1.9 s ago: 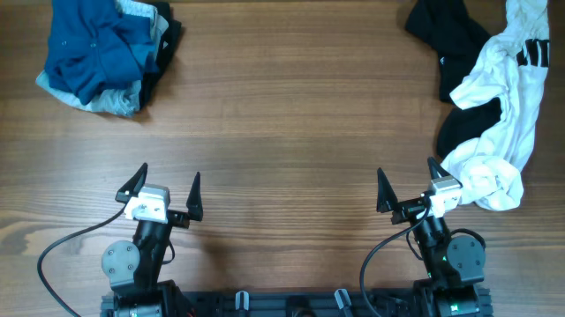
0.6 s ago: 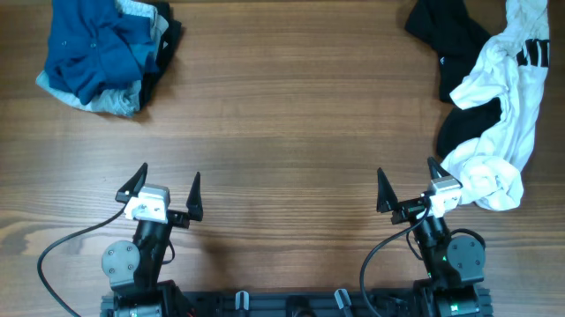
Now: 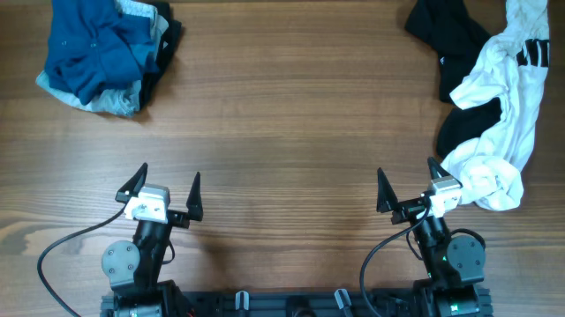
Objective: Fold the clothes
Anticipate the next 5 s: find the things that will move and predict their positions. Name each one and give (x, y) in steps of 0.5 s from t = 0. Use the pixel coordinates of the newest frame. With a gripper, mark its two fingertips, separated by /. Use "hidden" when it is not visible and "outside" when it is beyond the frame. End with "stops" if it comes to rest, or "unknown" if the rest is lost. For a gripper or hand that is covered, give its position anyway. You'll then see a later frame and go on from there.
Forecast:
robot's left gripper: (148, 166)/(196, 175) (148, 166)/(196, 175) (148, 166)/(196, 175) (148, 166)/(196, 175) (148, 165)/(197, 175) (141, 159)/(193, 170) (137, 133)/(187, 142) (138, 112)/(184, 114) (150, 123)/(191, 122) (153, 120)/(194, 120) (154, 120)/(194, 120)
robot's right gripper: (381, 170)/(425, 159) (381, 170)/(425, 159) (381, 170)/(425, 159) (382, 169)/(427, 159) (389, 163)/(438, 151) (410, 152)/(469, 140) (406, 101)/(465, 89) (380, 80)/(428, 72) (373, 94)/(415, 92) (479, 121)/(512, 153) (462, 147)/(487, 177)

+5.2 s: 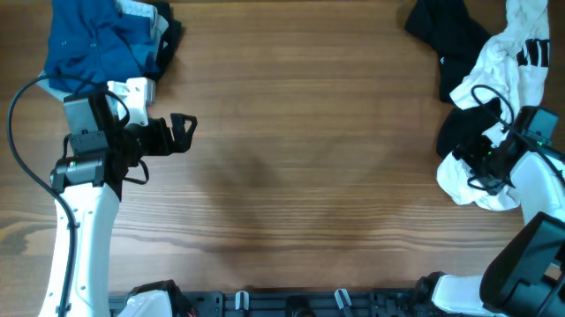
white t-shirt with black lettering: (503, 113) (501, 112) (500, 110) (486, 105) (428, 111) (371, 116) (360, 124) (355, 125) stops
black garment: (461, 72) (460, 72) (460, 72) (458, 75) (446, 90) (435, 104) stops
robot's left gripper: (154, 120)/(194, 120) (156, 123)/(194, 123) (158, 124)/(192, 124) (157, 117)/(190, 117) (152, 106)/(189, 105) (139, 104)/(179, 100) (125, 108)/(165, 101) (209, 114)/(246, 120) (277, 155)/(301, 170) (286, 179)/(304, 196) (283, 172)/(300, 190)
robot's right gripper: (454, 152)/(475, 174) (449, 159)/(450, 159) (450, 153)/(450, 153) (444, 119)/(444, 119) (300, 115)/(301, 115) (244, 151)/(244, 151) (269, 121)/(307, 114) (374, 107)/(414, 119) (401, 115)/(439, 133) stops

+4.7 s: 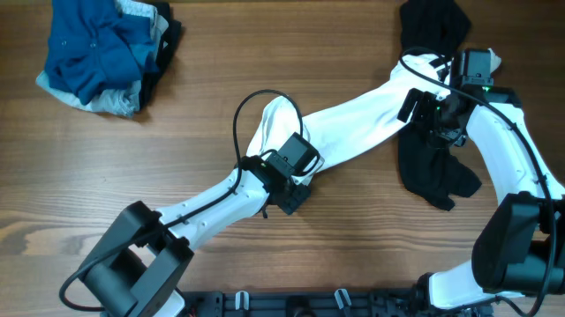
white t-shirt with black lettering: (355, 125) (355, 125) (355, 125) (355, 125) (355, 125) (355, 123) (355, 122) (355, 122) (343, 108) (320, 95) (287, 86)
robot's left gripper: (281, 177)/(299, 194) (286, 173)/(301, 190) (288, 178)/(304, 198) (296, 185)/(299, 189) (294, 184)/(300, 192) (287, 177)/(298, 191) (277, 170)/(291, 184) (277, 182)/(277, 182) (280, 91)/(280, 91) (229, 35)/(229, 35) outside
robot's right gripper: (401, 112)/(437, 130) (401, 112)/(437, 130) (401, 111)/(437, 129) (401, 111)/(438, 129) (401, 111)/(438, 128) (401, 111)/(438, 128) (401, 112)/(438, 129) (401, 112)/(437, 128) (398, 105)/(434, 120) (393, 110)/(431, 122) (381, 126)/(410, 136)

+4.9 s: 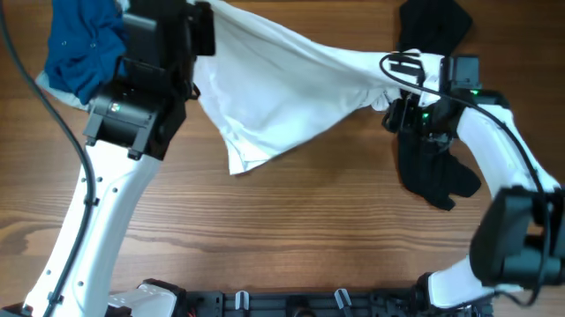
white t-shirt with black lettering: (290, 85) (276, 89) (268, 93) (268, 95) (269, 97) (270, 97) (280, 100) (289, 103) (290, 113) (286, 128) (282, 142)
black garment: (433, 105) (446, 99) (458, 96) (464, 97) stops
robot's left gripper: outside outside outside (154, 8)/(154, 8) (155, 14)/(155, 14) (156, 18)/(156, 18) (156, 20)/(156, 20) (152, 13)/(153, 13) (103, 37)/(103, 37) (117, 50)/(117, 50) (179, 27)/(179, 27)
robot's right gripper: (383, 123)/(413, 133) (402, 118)/(429, 132) (459, 103)/(480, 125) (434, 70)/(459, 90) (401, 112)/(429, 130) (407, 122)/(418, 129) (410, 107)/(410, 107) (432, 107)/(432, 107) (502, 117)/(503, 118) (485, 103)/(485, 103) (415, 83)/(419, 85)

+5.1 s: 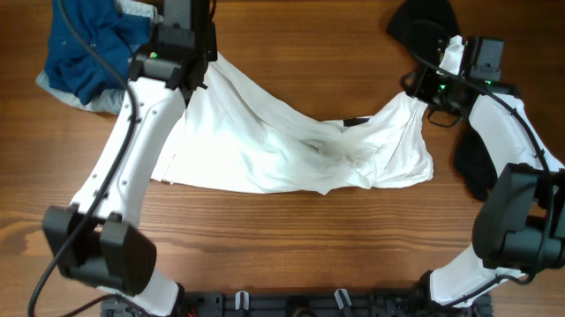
white t-shirt with black lettering: (281, 145) (281, 146) (280, 146) (279, 145) (280, 143) (291, 116) (309, 74) (282, 148) (288, 125) (282, 107) (269, 103)
robot's left gripper: (184, 29)/(184, 29) (186, 32)/(186, 32) (182, 35)/(182, 35) (182, 35)/(183, 35) (182, 36)/(183, 36) (175, 22)/(175, 22) (65, 27)/(65, 27) outside outside (73, 12)/(73, 12) (112, 7)/(112, 7)
robot's right gripper: (400, 80)/(418, 88) (361, 122)/(391, 133) (340, 158)/(366, 162) (352, 169)/(361, 170) (362, 151)/(363, 151) (428, 57)/(429, 57) (534, 15)/(534, 15) outside outside outside outside

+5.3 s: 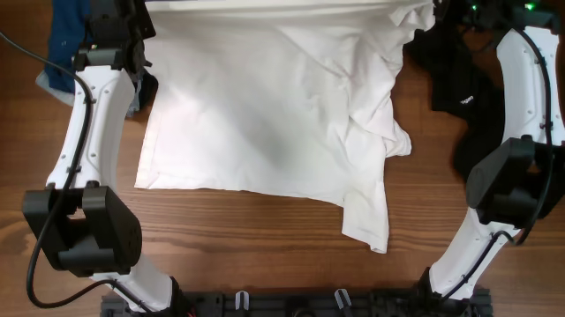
white t-shirt with black lettering: (269, 105) (269, 111) (285, 110) (299, 127) (285, 151) (254, 157) (240, 169) stops
robot's left gripper: (117, 10)/(117, 10) (110, 25)/(110, 25) (56, 14)/(56, 14) outside (19, 20)/(19, 20) (93, 11)/(93, 11) (118, 28)/(118, 28) (122, 33)/(122, 33) stops
robot's right gripper: (434, 1)/(435, 1) (416, 19)/(417, 19) (527, 3)/(527, 3) outside outside (493, 9)/(493, 9) (366, 24)/(393, 21) (277, 73)/(301, 61) (267, 76)/(288, 64) (269, 70)/(286, 59) (263, 74)/(265, 73)

